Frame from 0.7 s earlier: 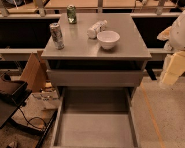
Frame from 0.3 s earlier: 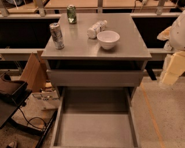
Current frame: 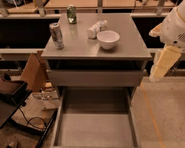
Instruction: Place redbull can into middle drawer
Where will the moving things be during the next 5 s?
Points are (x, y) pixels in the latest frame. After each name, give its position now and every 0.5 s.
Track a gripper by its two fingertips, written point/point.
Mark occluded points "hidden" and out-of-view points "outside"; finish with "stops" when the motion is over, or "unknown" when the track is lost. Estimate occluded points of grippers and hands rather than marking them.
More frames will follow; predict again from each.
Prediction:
white robot gripper with yellow fingers: (153, 79)/(150, 34) (135, 70)/(139, 31) (117, 61)/(127, 27) (110, 57)/(121, 25) (100, 48)/(112, 20) (89, 39)/(102, 14) (77, 32)/(92, 11) (64, 32)/(79, 12) (56, 34)/(71, 16) (51, 34)/(64, 20) (49, 33)/(58, 24)

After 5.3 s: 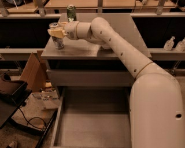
silver and blue Red Bull can: (57, 36) (66, 40) (74, 43) (83, 70) (85, 88) (83, 95) (82, 102) (80, 107) (79, 111) stops
white robot gripper with yellow fingers: (49, 31)/(57, 25) (57, 34)/(66, 27) (66, 37)/(76, 29) (75, 66)/(83, 58) (78, 85)/(85, 77) (77, 92)/(84, 85) (76, 99)/(82, 93) (75, 105)/(81, 99) (75, 108)/(81, 102) stops

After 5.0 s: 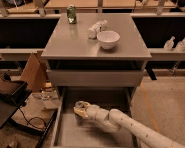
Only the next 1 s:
silver and blue Red Bull can: (79, 111) (84, 116) (102, 129)
white robot gripper with yellow fingers: (74, 108)/(81, 102) (72, 112)/(81, 101) (71, 119)/(86, 98)

